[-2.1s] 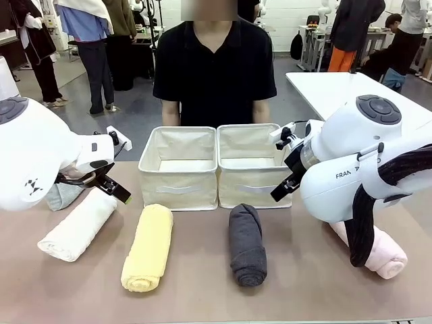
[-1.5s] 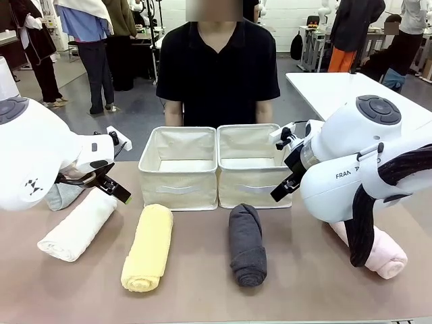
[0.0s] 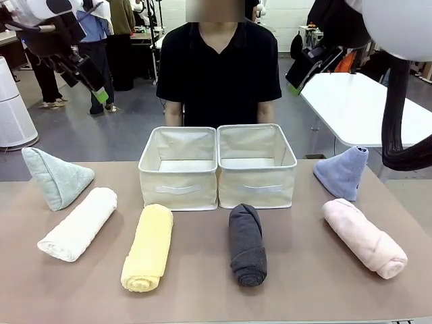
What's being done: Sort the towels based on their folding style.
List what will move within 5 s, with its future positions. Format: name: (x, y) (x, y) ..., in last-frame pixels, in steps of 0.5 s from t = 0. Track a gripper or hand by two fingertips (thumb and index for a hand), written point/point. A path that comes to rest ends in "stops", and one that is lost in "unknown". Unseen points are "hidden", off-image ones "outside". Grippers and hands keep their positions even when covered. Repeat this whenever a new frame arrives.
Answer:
dark gray rolled towel: (248, 245) (248, 245) (248, 245) (248, 245) (248, 245) (248, 245) (248, 245) (248, 245) (248, 246) (248, 236) (242, 126)
hand on the right: outside outside outside outside outside outside (250, 80)/(246, 86) (242, 139)/(255, 153) (228, 236)/(271, 263) (232, 226)/(271, 252) (251, 122)/(244, 142)
robot's left gripper: (103, 99)/(77, 84) (103, 106)/(78, 92) (46, 108)/(22, 95) (54, 109)/(36, 97) outside outside outside outside outside outside (5, 109)/outside
robot's right gripper: (327, 69)/(293, 91) (326, 78)/(293, 100) (387, 88)/(352, 100) (379, 84)/(346, 95) outside outside outside outside stops

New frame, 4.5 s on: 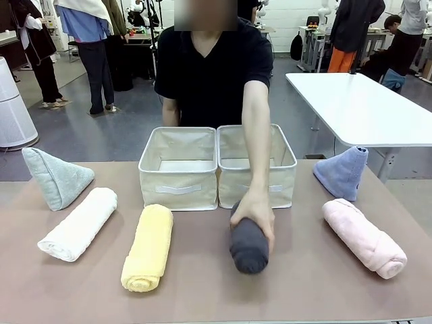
dark gray rolled towel: (248, 236) (242, 126) (252, 128) (250, 155) stops
mint triangle-folded towel: (57, 178) (57, 178) (57, 178) (57, 178) (57, 178) (57, 178) (57, 178) (57, 176) (50, 155) (29, 110) (27, 111)
hand on the right: (232, 226)/(271, 252) (251, 122)/(244, 142) (252, 113)/(242, 140) (243, 147)/(240, 168) (240, 151)/(239, 168) (242, 135)/(240, 149) (244, 119)/(241, 129) (245, 107)/(242, 114) (244, 108)/(241, 114) (219, 117)/(216, 124) (159, 166)/(161, 182)
robot's left gripper: outside (5, 109)/outside (28, 152)/(7, 151) (37, 158)/(16, 156) (45, 165)/(24, 161) (48, 171)/(30, 167) (42, 169)/(40, 168) (45, 169)/(40, 167) (36, 142)/(32, 141) outside outside

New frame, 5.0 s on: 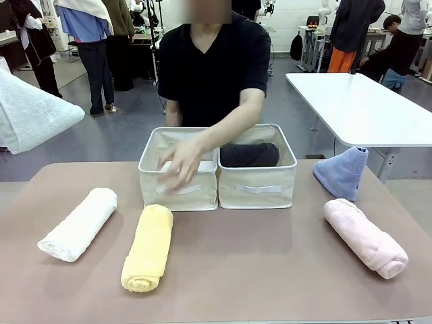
yellow rolled towel: (148, 248) (148, 250) (139, 211) (196, 130) (237, 113) (244, 139) (251, 164) stops
mint triangle-folded towel: (27, 111) hidden (1, 150) (4, 140) (33, 128) (80, 118) (126, 108) (138, 114) (151, 121) (165, 129) (172, 140)
hand on the right: (159, 166)/(161, 182) (140, 223)/(157, 252) (136, 187)/(156, 229) (201, 109)/(195, 141) (238, 99)/(224, 119) (236, 129)/(234, 146) (234, 159)/(244, 173) (239, 163)/(248, 174) (241, 165)/(250, 175) (238, 165)/(247, 174) (239, 147)/(246, 156)
robot's left gripper: outside outside outside outside outside (92, 93)/(93, 90) (108, 89)/(108, 86) (110, 92)/(111, 90) (134, 103)/(136, 100) (151, 111)/(153, 108) (156, 115)/(158, 112)

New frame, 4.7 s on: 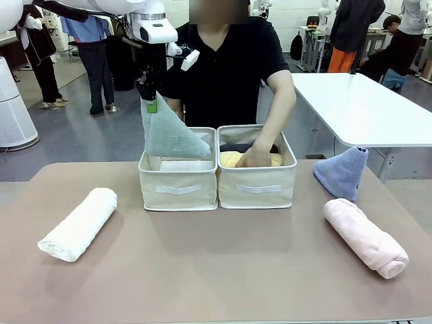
white rolled towel: (79, 225) (79, 225) (79, 225) (79, 225) (79, 225) (79, 225) (79, 225) (79, 225) (79, 225) (78, 216) (75, 195)
mint triangle-folded towel: (170, 132) (173, 145) (173, 161) (172, 174) (170, 176) (168, 174) stops
hand on the left: outside outside outside outside outside outside outside outside outside (157, 103)/(154, 110) (129, 124)/(114, 131)
hand on the right: (237, 165)/(246, 174) (240, 134)/(245, 144) outside outside outside outside outside outside outside outside outside
robot's left gripper: (154, 112)/(156, 109) (157, 121)/(159, 118) (158, 147)/(160, 144) (161, 169)/(163, 166) (154, 174)/(166, 163) (154, 174)/(166, 163) (152, 173)/(165, 160) (128, 123)/(142, 111) (13, 59)/(25, 47) outside outside

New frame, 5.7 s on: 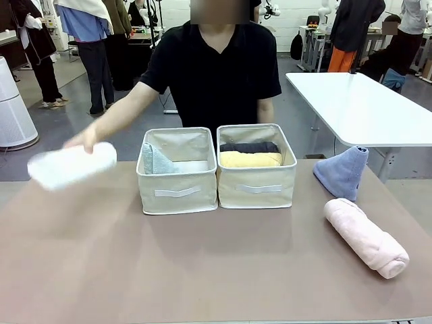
white rolled towel: (72, 165) (208, 101) (251, 141) hidden (252, 176) stops
hand on the left: (90, 152)/(59, 159) (201, 93)/(207, 104) (244, 133)/(256, 147) (249, 165)/(255, 175) (256, 154)/(262, 168) (196, 101)/(199, 107) (172, 105)/(173, 112) (173, 103)/(175, 111) (213, 104)/(219, 111) (311, 151)/(325, 164) (361, 200)/(372, 220)
robot's right gripper: outside outside outside outside outside outside outside (386, 104)/(362, 105) (387, 102)/(363, 103) (428, 114)/(399, 126) outside

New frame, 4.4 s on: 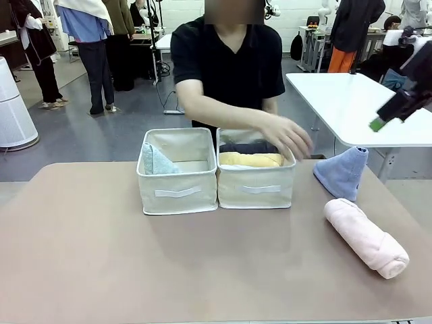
pink rolled towel: (365, 238) (365, 239) (377, 206) (282, 131) (247, 117) (250, 142) (252, 154) stops
hand on the left: (299, 137)/(313, 148) (360, 206)/(373, 224) (365, 175)/(365, 205) (269, 120)/(277, 135) (237, 110)/(248, 120) (246, 130)/(258, 142) (252, 141)/(265, 152) (256, 146)/(270, 155) (226, 134)/(233, 143) (202, 125)/(205, 133) outside
robot's right gripper: (401, 119)/(375, 128) outside outside outside (360, 130)/(333, 137) (354, 134)/(326, 139) (370, 140)/(340, 145) (369, 145)/(340, 147) (368, 149)/(339, 151) (368, 160)/(340, 162) (366, 166)/(342, 166)

